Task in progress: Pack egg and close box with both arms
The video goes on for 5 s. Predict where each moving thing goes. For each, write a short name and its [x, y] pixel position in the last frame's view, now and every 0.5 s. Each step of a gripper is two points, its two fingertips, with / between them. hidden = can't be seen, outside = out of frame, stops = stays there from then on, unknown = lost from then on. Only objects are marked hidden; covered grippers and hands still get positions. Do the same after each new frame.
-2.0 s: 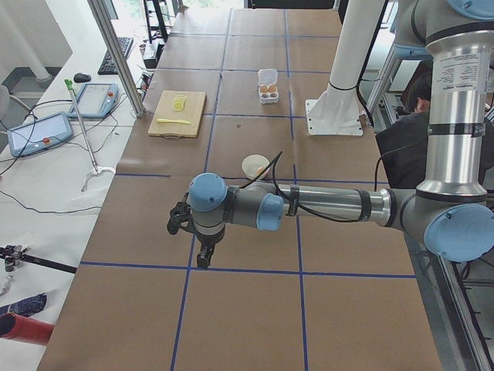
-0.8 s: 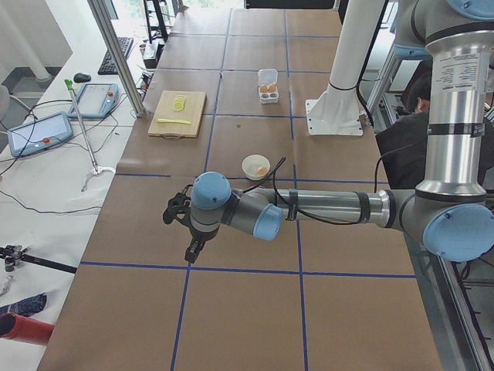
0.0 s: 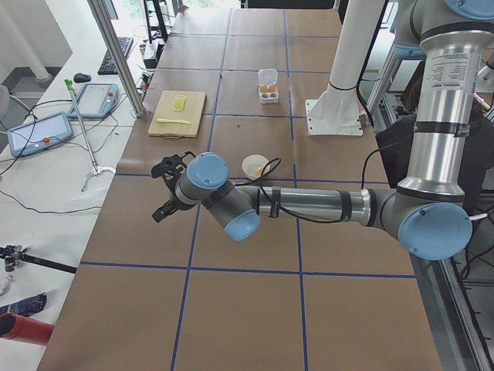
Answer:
brown egg: [262, 170] [262, 170] [262, 170] [262, 170] [262, 170] [262, 170] [261, 170] [259, 169] [255, 166] [247, 161] [240, 156]
robot's left gripper: [161, 217]/[184, 201] [189, 186]/[204, 168] [222, 166]/[227, 147] [245, 164]/[243, 149] [252, 170]/[249, 158] [258, 171]/[255, 160] [259, 173]/[257, 161] [259, 175]/[257, 164] [260, 175]/[258, 164] [261, 175]/[260, 165] [251, 170]/[252, 162]

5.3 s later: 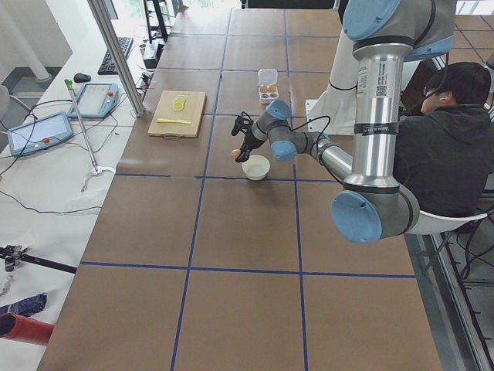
brown egg: [235, 153] [234, 119] [239, 94] [258, 84] [263, 85] [264, 90] [265, 94] [265, 94] hidden hidden hidden
robot's left gripper: [238, 162]/[240, 154] [230, 127]/[237, 120] [239, 102]/[246, 97] [258, 87]/[265, 85] [260, 86]/[267, 83] [263, 89]/[271, 86] [264, 90]/[274, 88] [262, 85]/[273, 82] [247, 87]/[261, 82] [214, 104]/[229, 98] [183, 153]/[200, 143]

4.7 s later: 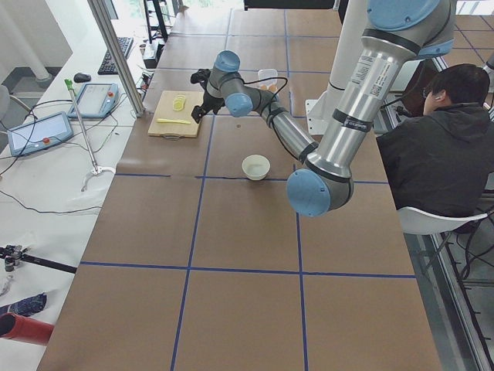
robot's left gripper: [198, 121]/[215, 114] [172, 195]/[187, 181] [183, 267]/[196, 243] [205, 285]/[213, 256] [207, 281]/[215, 253] [201, 275]/[210, 248] [198, 270]/[208, 243] [196, 268]/[206, 241] stops
robot's right gripper: [247, 12]/[246, 5] [248, 13]/[247, 6] [245, 14]/[243, 9] [239, 16]/[236, 11] [239, 27]/[237, 22] [246, 45]/[246, 43] [255, 61]/[255, 61] [259, 77]/[259, 77] [253, 74]/[253, 74] [241, 56]/[240, 49] [237, 24]/[235, 15]

